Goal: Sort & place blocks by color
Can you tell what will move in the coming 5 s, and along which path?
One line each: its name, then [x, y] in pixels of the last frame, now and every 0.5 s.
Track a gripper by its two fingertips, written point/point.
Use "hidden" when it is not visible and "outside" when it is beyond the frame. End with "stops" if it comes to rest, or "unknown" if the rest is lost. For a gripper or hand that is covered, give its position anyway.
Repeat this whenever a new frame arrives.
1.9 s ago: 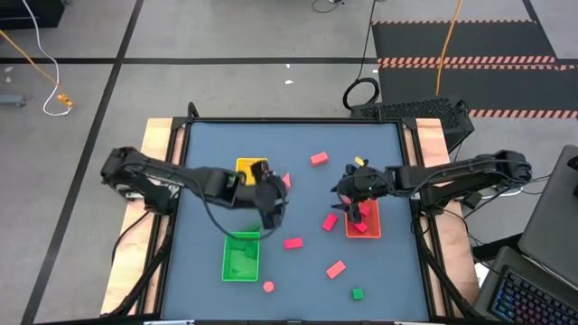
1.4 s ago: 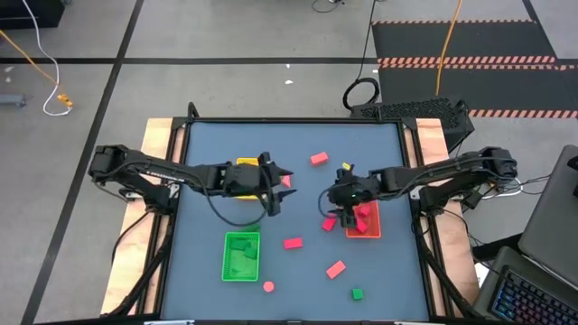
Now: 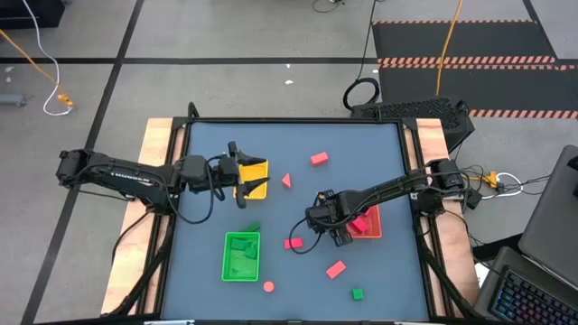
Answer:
robot's right gripper: [332, 228]/[327, 215] [329, 229]/[323, 216] [329, 230]/[324, 216] [327, 226]/[325, 219] [338, 210]/[338, 202] [362, 206]/[363, 199] [359, 215]/[361, 205] [329, 227]/[328, 215] [306, 244]/[303, 231] [299, 250]/[295, 231] [296, 248]/[293, 231]

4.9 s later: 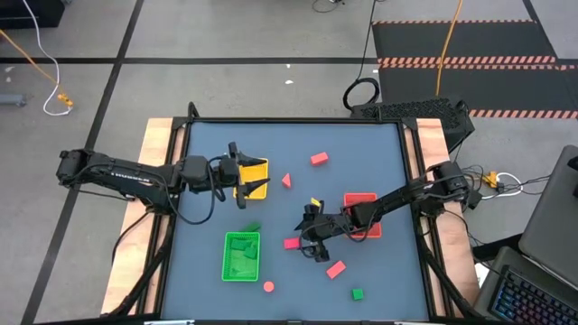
red rectangular block: [293, 243] [293, 243] [293, 243] [293, 241] [311, 221] [330, 212] [341, 218] [352, 223] [357, 226] stops
robot's right gripper: [297, 248]/[294, 230] [296, 248]/[294, 230] [296, 252]/[293, 236] [295, 246]/[294, 238] [310, 225]/[310, 217] [346, 204]/[348, 197] [358, 208]/[361, 201] [359, 212]/[364, 203] [348, 215]/[351, 204] [332, 187]/[336, 176] [316, 177]/[320, 164]

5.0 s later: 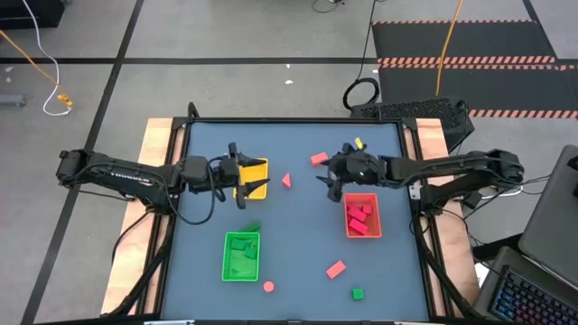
salmon triangular block: [286, 181] [286, 181] [286, 181] [286, 181] [286, 181] [286, 181] [283, 181] [267, 181] [259, 179] [255, 178] [257, 183]
robot's right gripper: [316, 177]/[320, 164] [287, 182]/[292, 165] [282, 188]/[289, 171] [280, 182]/[288, 167] [280, 186]/[287, 171] [282, 184]/[286, 176] [278, 185]/[281, 176] [262, 186]/[265, 176] [252, 187]/[255, 177] [250, 180]/[253, 170] [248, 183]/[252, 170]

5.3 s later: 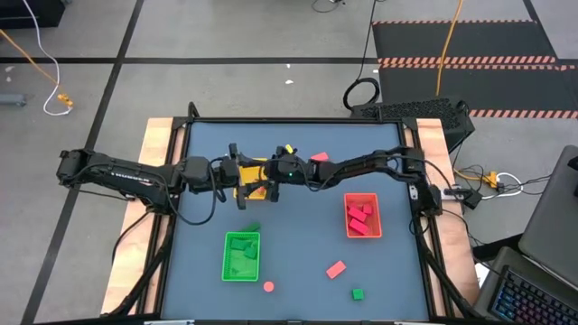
salmon rectangular block: [319, 159] [319, 159] [319, 159] [319, 159] [319, 160] [319, 167] [312, 178] [290, 176] [284, 172] [282, 169] [282, 168]
robot's left gripper: [267, 163]/[270, 180] [267, 164]/[270, 181] [267, 163]/[270, 180] [267, 163]/[270, 180] [267, 163]/[270, 180] [267, 163]/[270, 180] [267, 163]/[270, 180] [266, 161]/[270, 178] [265, 158]/[270, 176] [276, 159]/[281, 177] [278, 160]/[282, 178]
robot's right gripper: [255, 179]/[259, 166] [293, 163]/[295, 149] [320, 159]/[320, 146] [315, 162]/[316, 148] [316, 167]/[316, 154] [318, 174]/[318, 162] [311, 184]/[311, 178] [285, 182]/[285, 175] [280, 171]/[280, 163] stops

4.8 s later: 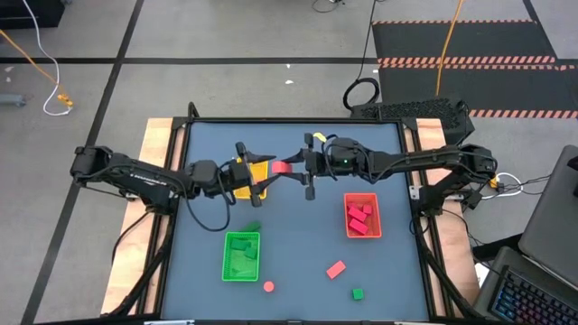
salmon rectangular block: [282, 167] [281, 169] [279, 167] [270, 160] [250, 160] [253, 169] [256, 178] stops
robot's left gripper: [276, 158]/[282, 175] [278, 161]/[282, 178] [280, 166]/[282, 174] [270, 154]/[274, 162] [247, 156]/[252, 160] [247, 160]/[256, 169] [255, 154]/[265, 167] [262, 153]/[269, 165] [266, 162]/[271, 174] [268, 193]/[269, 207] [266, 201]/[267, 216]
robot's right gripper: [279, 174]/[279, 165] [279, 176]/[279, 167] [279, 175]/[280, 159] [285, 179]/[288, 158] [295, 190]/[298, 171] [299, 205]/[300, 187] [301, 206]/[302, 184] [327, 230]/[324, 208] [334, 255]/[329, 234] [339, 272]/[333, 251] [337, 277]/[332, 257]

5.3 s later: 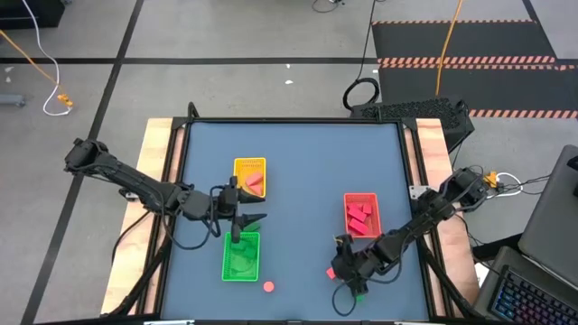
salmon rectangular block: [335, 270] [317, 254] [305, 240] [296, 228] [288, 216] [288, 217] [288, 218] [288, 216] [280, 205] [256, 183] [254, 185]
robot's left gripper: [266, 200]/[267, 215] [267, 198]/[268, 213] [281, 208]/[282, 224] [282, 206]/[283, 222] [282, 213]/[282, 229] [286, 209]/[287, 228] [294, 210]/[295, 230] [294, 213]/[295, 223] [288, 199]/[291, 208] [257, 170]/[263, 176] [255, 174]/[261, 180]
robot's right gripper: [338, 276]/[334, 260] [327, 265]/[326, 257] [293, 232]/[293, 224] [289, 222]/[290, 214] [289, 219]/[289, 211] [288, 217]/[289, 209] [288, 218]/[289, 210] [288, 218]/[288, 210] [290, 210]/[294, 190] [293, 202]/[299, 184] [293, 202]/[299, 184]

